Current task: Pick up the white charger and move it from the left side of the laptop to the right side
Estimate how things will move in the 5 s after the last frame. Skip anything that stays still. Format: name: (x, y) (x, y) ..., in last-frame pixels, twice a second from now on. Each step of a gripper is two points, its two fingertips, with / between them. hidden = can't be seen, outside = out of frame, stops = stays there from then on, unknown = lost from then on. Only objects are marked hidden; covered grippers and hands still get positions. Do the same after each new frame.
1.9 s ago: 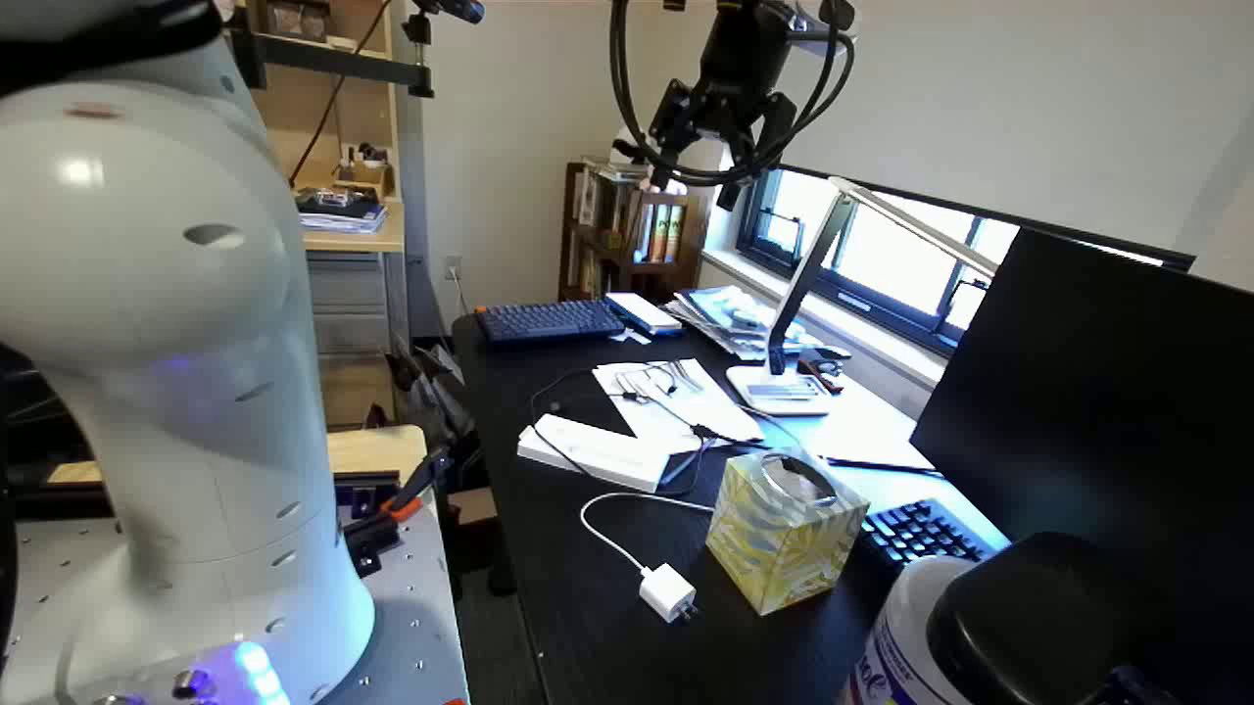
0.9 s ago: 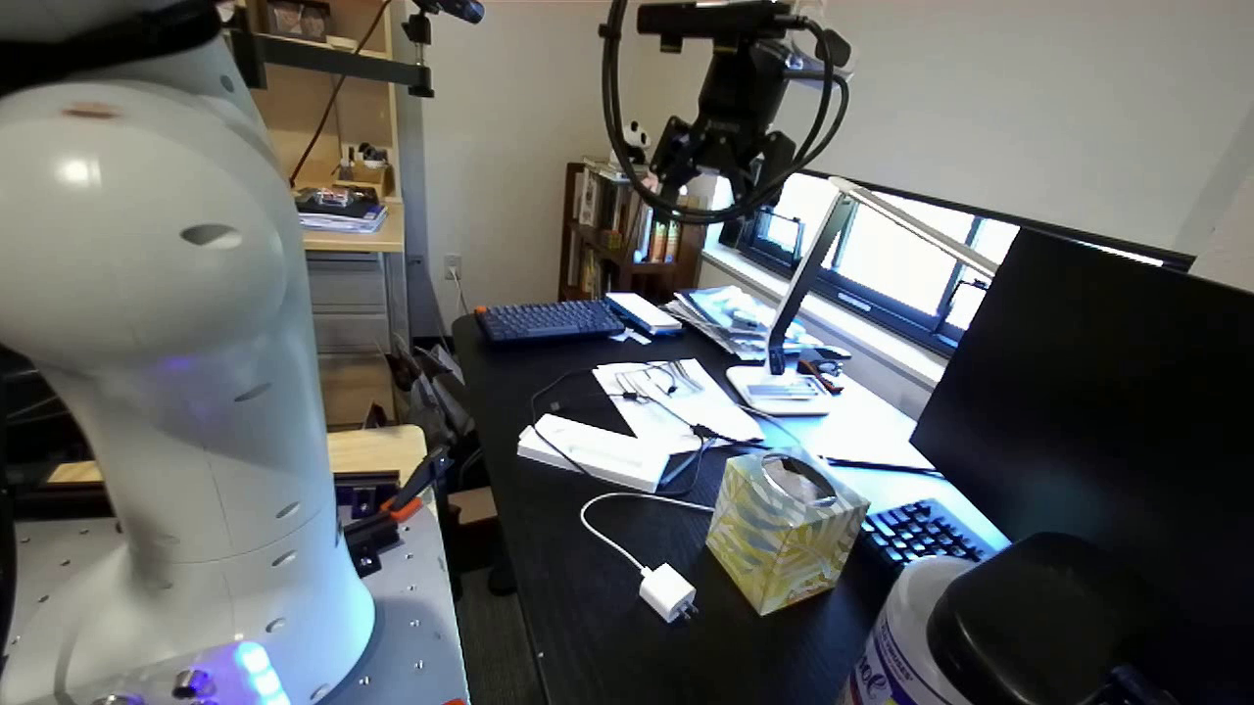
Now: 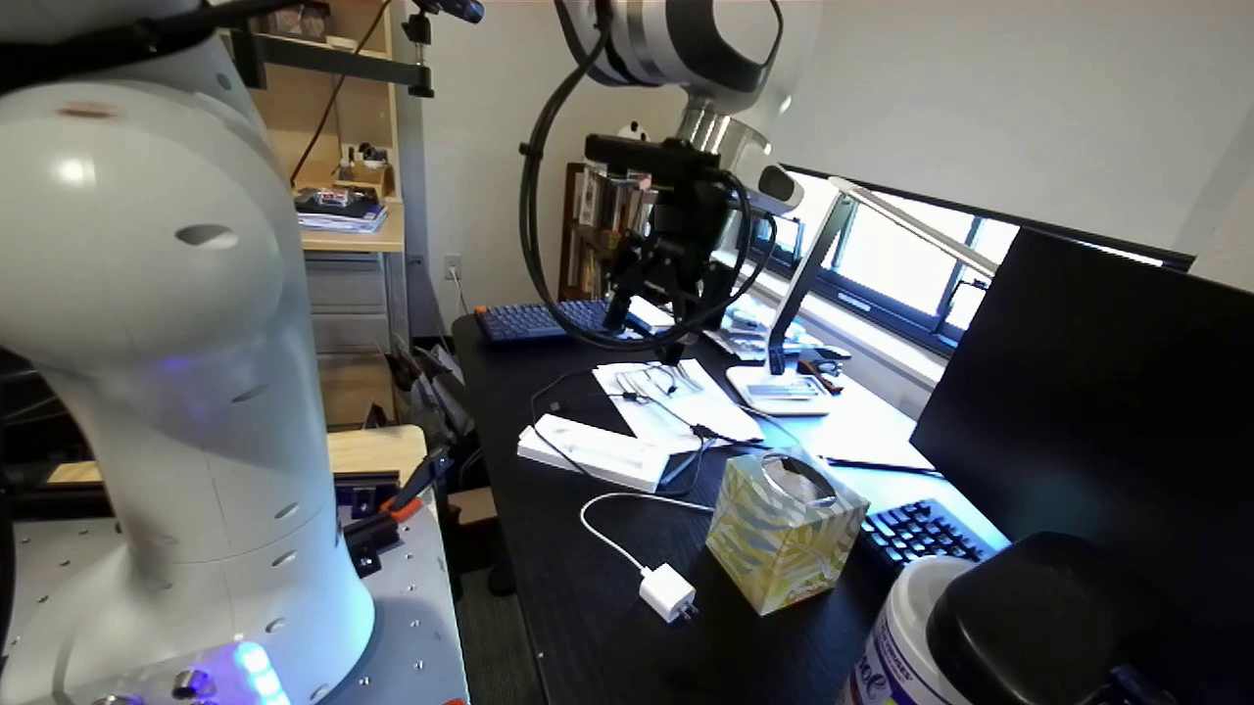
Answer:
gripper: (666, 363)/(615, 332) (621, 423)/(600, 386) (679, 420)/(677, 377) (701, 428)/(708, 383) (724, 461)/(746, 413) (701, 488)/(722, 440) (701, 493)/(722, 445) (682, 514)/(716, 469) (689, 502)/(728, 456) (689, 506)/(729, 461) (618, 487)/(659, 451)

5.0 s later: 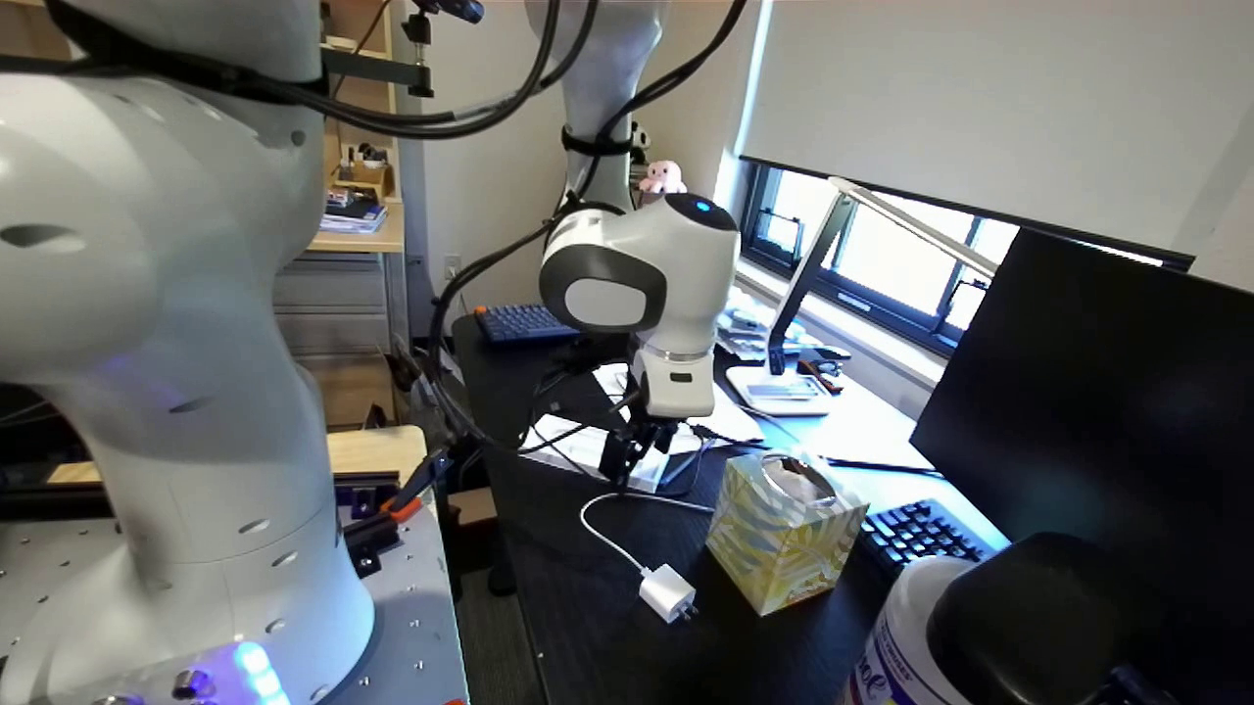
white charger with cable: (666, 591) (666, 591) (666, 591) (666, 591) (666, 593) (666, 594) (665, 597) (660, 599) (658, 594) (665, 655) hidden
gripper: (618, 487)/(659, 451) (607, 491)/(654, 459) (608, 561)/(662, 528) (616, 597)/(672, 559) (617, 605)/(664, 573) (612, 614)/(672, 574) (619, 620)/(679, 582) (640, 620)/(674, 598) (642, 611)/(672, 589) (653, 656)/(688, 632) outside

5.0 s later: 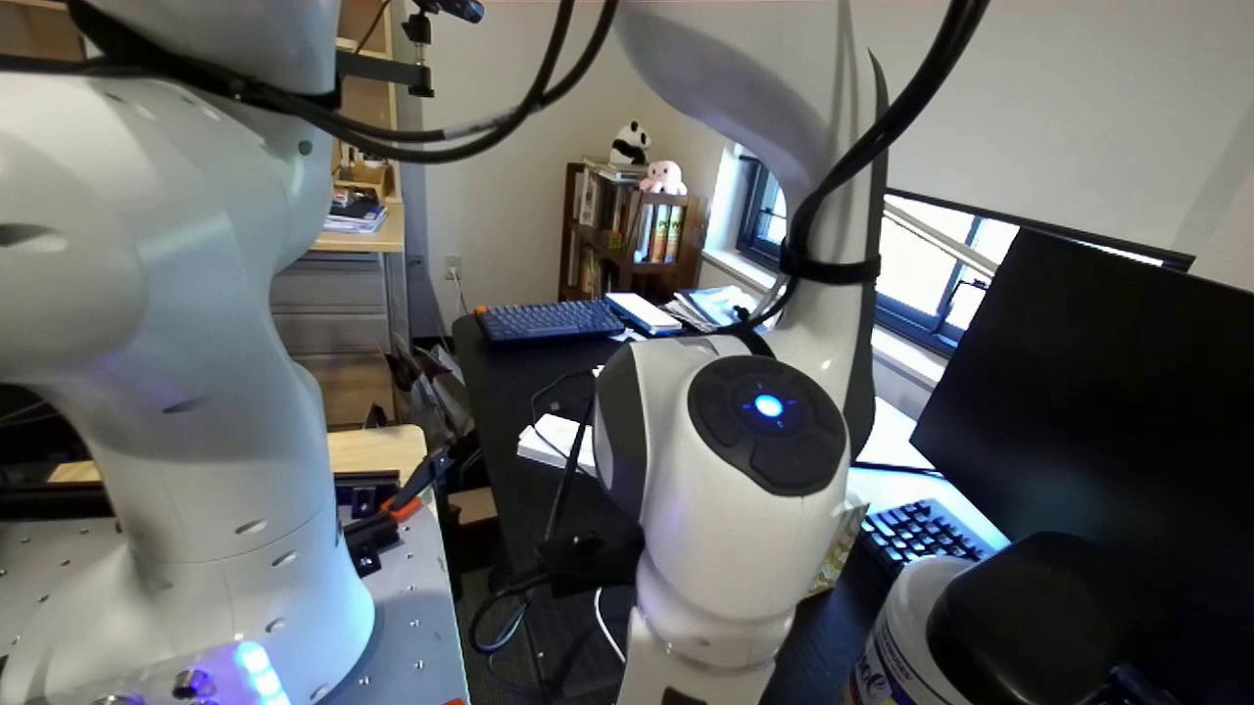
white charger with cable: hidden hidden hidden (695, 591) (663, 422) (728, 288) (743, 249) (779, 199) (885, 191) hidden hidden
gripper: outside outside outside (656, 597)/(688, 570) (652, 437)/(674, 418) (728, 288)/(753, 269) (737, 259)/(765, 239) (774, 221)/(798, 204) (867, 191)/(873, 193) (1169, 251)/(1121, 263) (1192, 253)/(1140, 264)

